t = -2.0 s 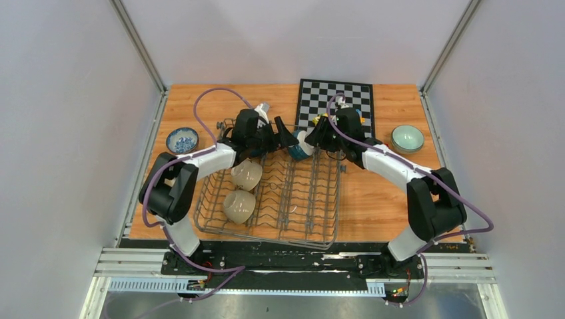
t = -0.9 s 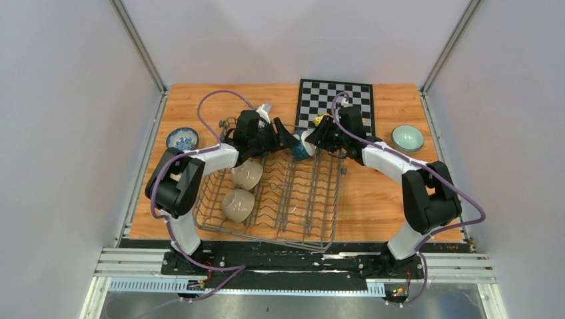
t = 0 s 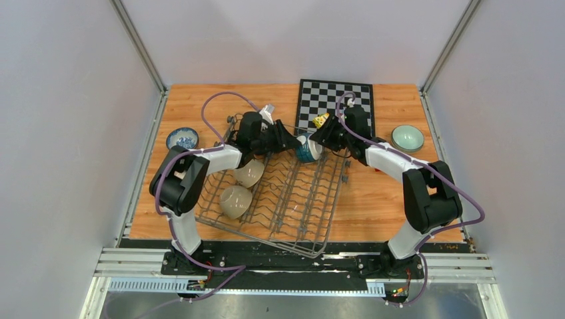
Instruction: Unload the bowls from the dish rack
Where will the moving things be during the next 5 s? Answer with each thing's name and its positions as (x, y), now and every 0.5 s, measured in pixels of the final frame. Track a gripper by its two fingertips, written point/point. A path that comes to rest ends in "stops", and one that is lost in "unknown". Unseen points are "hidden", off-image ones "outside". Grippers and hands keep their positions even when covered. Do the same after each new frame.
teal bowl with white interior: (309, 149) (311, 150) (314, 153) (318, 156) (315, 162) (312, 168) stops
robot's left gripper: (297, 146)/(302, 144) (301, 146)/(304, 144) (304, 146)/(307, 144) (316, 152)/(318, 151) (316, 151)/(321, 148) (304, 150)/(315, 148) (293, 157)/(307, 171) (298, 172)/(298, 191) (306, 180)/(303, 193) (308, 183)/(306, 190) (307, 189)/(307, 189)
robot's right gripper: (310, 138)/(318, 142) (312, 136)/(320, 141) (315, 136)/(322, 141) (316, 135)/(323, 139) (315, 145)/(322, 149) (318, 146)/(326, 150) (332, 141)/(342, 145) (347, 164)/(358, 167) (349, 175)/(360, 178) stops

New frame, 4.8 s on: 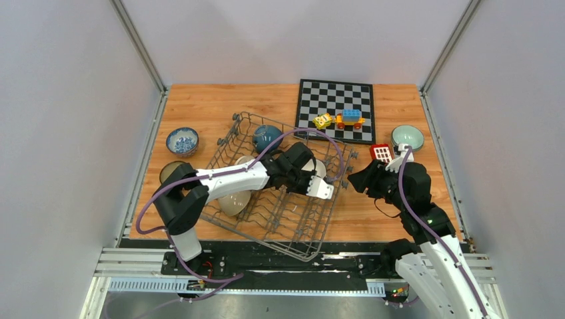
teal bowl with white interior: (311, 173) (311, 166) (306, 178) (300, 198) (298, 210) (297, 218) (297, 220) (297, 220) (298, 219) (314, 192) (353, 171)
robot's left gripper: (308, 187)/(307, 190) (306, 188)/(306, 188) (308, 167)/(308, 167) (288, 215)/(288, 216) (286, 226)/(286, 226) (283, 235)/(283, 235) (283, 237)/(283, 237) (283, 237)/(283, 237) (286, 236)/(286, 236) (298, 206)/(286, 235) (279, 173)/(293, 203)
robot's right gripper: (349, 176)/(360, 178) (350, 177)/(361, 179) (352, 155)/(368, 153) (321, 166)/(336, 153) (304, 194)/(315, 179) (301, 199)/(312, 184) (303, 206)/(311, 195) (305, 211)/(310, 204) (309, 204)/(309, 204) (317, 193)/(317, 193) (394, 148)/(394, 148)

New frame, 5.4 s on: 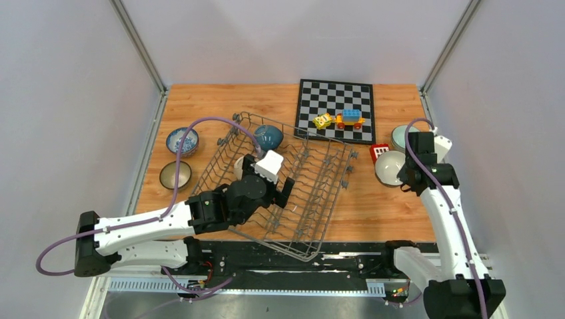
teal bowl with white interior: (391, 168) (409, 178) (419, 179) (418, 175) stops
beige bowl: hidden hidden hidden hidden (234, 198) hidden hidden hidden hidden (246, 210) (248, 210)
robot's left gripper: (265, 167)/(291, 182) (256, 180)/(283, 190) (254, 181)/(281, 191) (258, 185)/(284, 196) (261, 188)/(287, 199) (260, 177)/(287, 188) (245, 171)/(273, 181) (243, 179)/(271, 187) (238, 181)/(266, 189) (232, 181)/(261, 187) (228, 181)/(257, 187)
robot's right gripper: (411, 178)/(411, 178) (426, 192)/(426, 192) (431, 191)/(431, 191) (429, 187)/(429, 187) (427, 182)/(430, 186) (419, 141)/(437, 161) (351, 159)/(375, 164) (331, 193)/(348, 194) (335, 190)/(340, 190) (346, 180)/(347, 180) (338, 173)/(358, 173)

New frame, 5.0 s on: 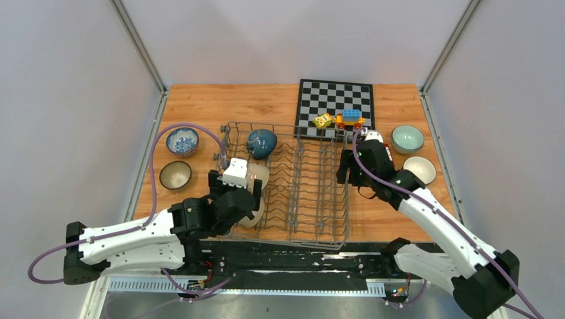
beige bowl: (253, 177) (253, 177) (253, 177) (253, 177) (253, 177) (252, 177) (251, 176) (250, 176) (248, 175) (244, 170) (242, 158)
robot's left gripper: (228, 181)/(257, 187) (219, 177)/(246, 175) (219, 182)/(242, 178) (224, 176)/(244, 172) (226, 177)/(243, 173) (230, 172)/(240, 169) (235, 171)/(242, 169) (233, 171)/(238, 169) (230, 173)/(236, 171) (224, 172)/(230, 169) (201, 160)/(218, 152)
robot's right gripper: (338, 173)/(358, 174) (293, 178)/(303, 175) (264, 178)/(275, 180) (258, 175)/(266, 179) (258, 175)/(264, 178) (257, 176)/(262, 179) (254, 175)/(258, 177) (250, 174)/(251, 175) (248, 173)/(249, 174) (242, 167)/(243, 167) (236, 156)/(236, 157)

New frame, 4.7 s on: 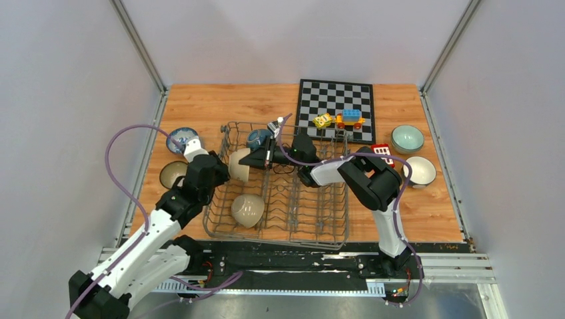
beige bowl: (240, 165) (244, 151) (278, 143) (295, 159) (305, 181) (306, 191) (302, 191) (298, 191) (282, 173) (267, 168) (266, 167)
robot's left gripper: (217, 168)/(226, 165) (190, 154)/(214, 142) (224, 107)/(251, 106) (267, 124)/(284, 139) (281, 168)/(299, 187) (279, 165)/(293, 180) (287, 174)/(291, 179) (293, 179)/(293, 179) (270, 164)/(271, 164) (250, 164)/(250, 164) (251, 170)/(251, 170)
robot's right gripper: (239, 162)/(239, 162) (238, 152)/(239, 152) (273, 147)/(274, 146) (316, 205)/(316, 204) (314, 211)/(314, 210) (308, 212)/(307, 211) (305, 212)/(305, 211) (305, 215)/(305, 212) (289, 219)/(296, 183) (297, 159)/(320, 150) (281, 166)/(294, 162)

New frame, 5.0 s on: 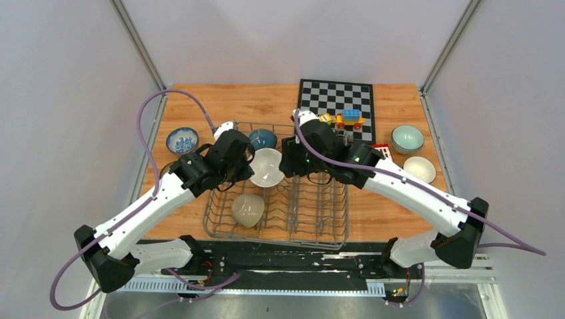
beige bowl: (266, 167) (265, 167) (265, 167) (273, 167) (323, 164) (366, 168) (373, 189) (376, 189) stops
robot's left gripper: (250, 170)/(251, 170) (250, 169)/(250, 169) (249, 171)/(249, 171) (249, 171)/(249, 171) (234, 164)/(261, 156) (213, 168)/(241, 163) (215, 181)/(241, 174) (220, 182)/(246, 177) (221, 183)/(246, 179) (224, 184)/(249, 183) (223, 185)/(249, 184)
robot's right gripper: (280, 167)/(294, 163) (279, 170)/(288, 167) (280, 164)/(284, 163) (282, 163)/(282, 163) (297, 164)/(297, 164) (389, 169)/(389, 169) (389, 200)/(389, 200) (391, 201)/(391, 201) (385, 191)/(396, 201) (378, 166)/(395, 177) (300, 174)/(318, 161)

